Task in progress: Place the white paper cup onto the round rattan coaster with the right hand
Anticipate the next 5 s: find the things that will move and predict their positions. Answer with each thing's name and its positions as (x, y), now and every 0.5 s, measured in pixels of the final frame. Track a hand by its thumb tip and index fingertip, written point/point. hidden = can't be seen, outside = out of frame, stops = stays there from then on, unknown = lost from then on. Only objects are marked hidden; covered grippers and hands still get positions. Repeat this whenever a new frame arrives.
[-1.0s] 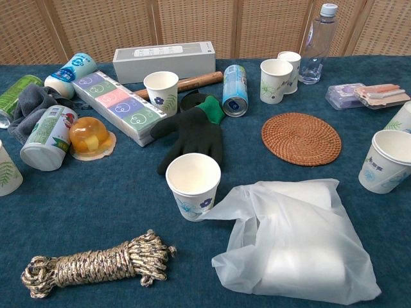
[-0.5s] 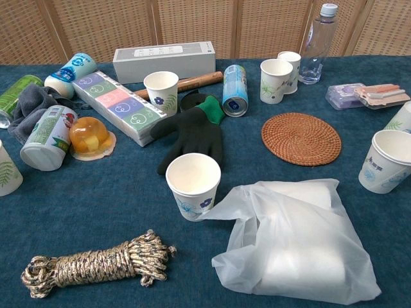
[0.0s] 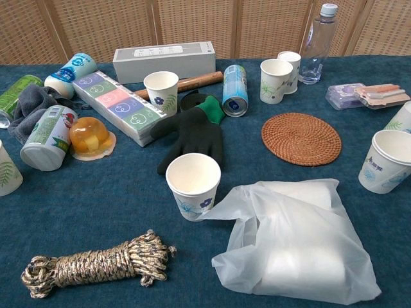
white paper cup with green flower print: (275, 81) (275, 81) (275, 81) (275, 81) (275, 81) (275, 81) (275, 81) (276, 82) (278, 84) (285, 80) (292, 72)
five-fingered robot hand: outside (333, 76)/(304, 3) (296, 81)/(264, 23) (282, 84)/(251, 34) (288, 84)/(260, 44) (290, 89)/(263, 54) (288, 90)/(262, 54) (287, 88)/(265, 58) (291, 83)/(273, 63) (296, 75)/(281, 59) (305, 65)/(290, 47)

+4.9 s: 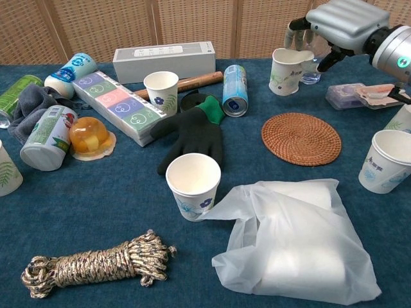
white paper cup with green flower print: (289, 71) (303, 74) (309, 108) (318, 114) (320, 110) stops
five-fingered robot hand: (302, 65)/(286, 47) (320, 64)/(302, 46) (324, 96)/(304, 80) (333, 103)/(314, 87) (332, 109)/(305, 82) (332, 105)/(303, 76) (338, 117)/(301, 68) (338, 109)/(301, 54) (349, 102)/(309, 44) outside outside

